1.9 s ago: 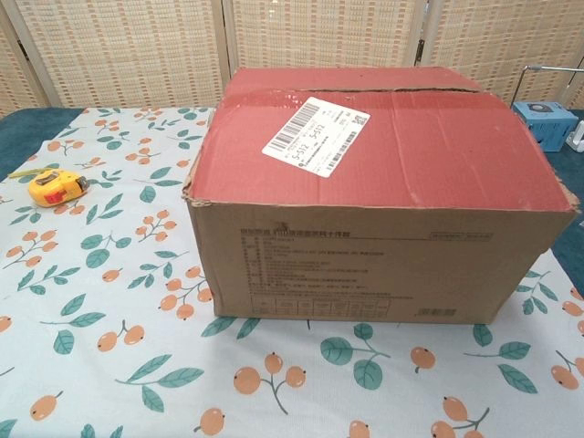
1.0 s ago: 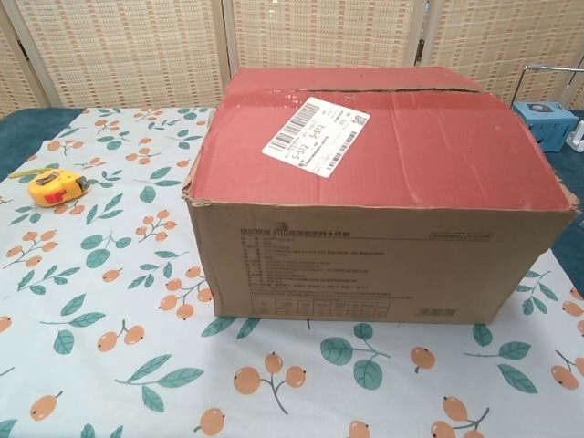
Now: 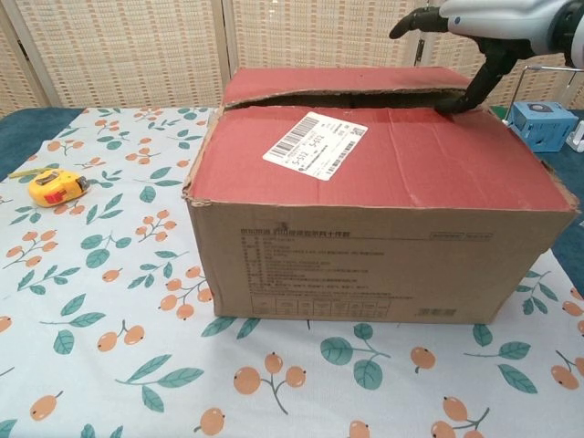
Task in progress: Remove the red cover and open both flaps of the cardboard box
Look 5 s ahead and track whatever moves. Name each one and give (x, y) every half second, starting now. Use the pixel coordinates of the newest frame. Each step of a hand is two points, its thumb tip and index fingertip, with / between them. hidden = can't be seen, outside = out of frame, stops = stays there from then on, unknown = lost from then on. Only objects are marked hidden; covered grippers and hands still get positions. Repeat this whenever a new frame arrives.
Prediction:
cardboard box with red flaps: (376, 192) (376, 192) (374, 173) (373, 168) (372, 169) (376, 192) (376, 192) (376, 192) (376, 192) (376, 192) (377, 185)
right robot hand: (436, 109)/(391, 36) (422, 99)/(381, 33) (401, 29)/(379, 0) outside outside outside (461, 26)/(458, 1) (463, 35)/(432, 18) (464, 55)/(421, 52) (476, 41)/(421, 41) (500, 13)/(429, 19)

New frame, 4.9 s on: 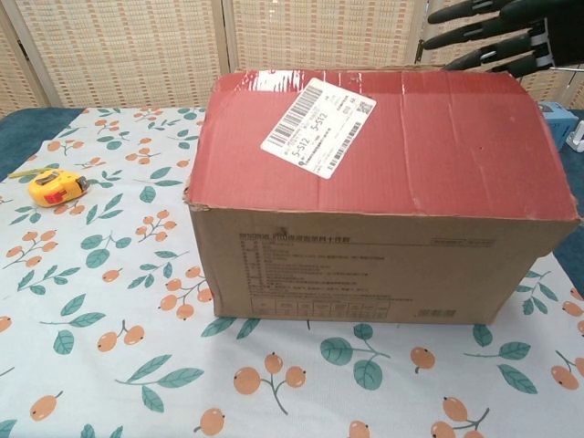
cardboard box with red flaps: (377, 190) (376, 168) (365, 156) (367, 204) (370, 237) (370, 243) stops
right robot hand: (500, 13)/(429, 19) outside outside (538, 34)/(550, 3) (507, 31)/(497, 20) (397, 55)/(398, 55) (340, 85)/(359, 83) (345, 102)/(364, 98) (333, 114)/(353, 110) (329, 121)/(349, 117) (363, 79)/(384, 76)

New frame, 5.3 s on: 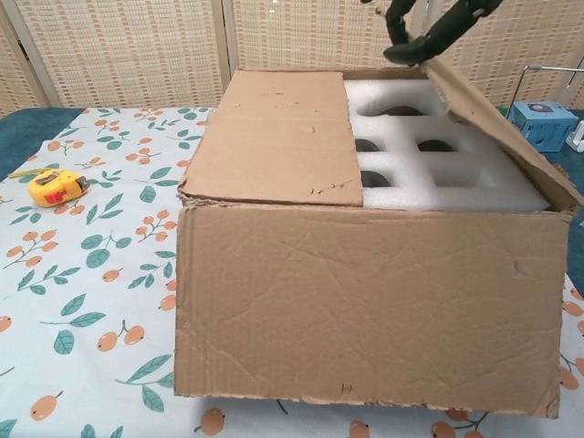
cardboard box with red flaps: (373, 241) (383, 224) (373, 243) stops
right robot hand: (384, 54)/(404, 51) (531, 5)/(540, 2) outside outside outside outside outside outside outside outside outside
left robot hand: outside outside outside outside (15, 88)/(78, 64) (116, 89)/(167, 93) (281, 90)/(313, 137) (339, 81)/(358, 129) (362, 81)/(369, 128) (359, 86)/(356, 130) (358, 92)/(355, 136)

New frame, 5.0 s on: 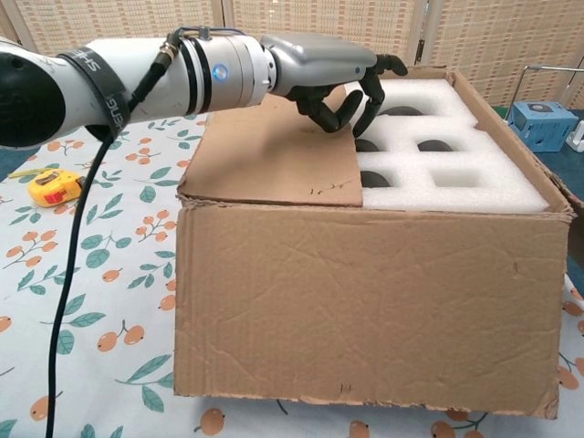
cardboard box with red flaps: (373, 243) (373, 243) (372, 242) (370, 239) (368, 235) (367, 231) (363, 228) (349, 224) (360, 241) stops
left robot hand: (359, 92)/(355, 136) (354, 91)/(352, 131) (350, 71)/(348, 112) (338, 41)/(339, 81) (310, 9)/(316, 37) (287, 0)/(294, 13) outside outside outside (20, 43)/(9, 0) outside

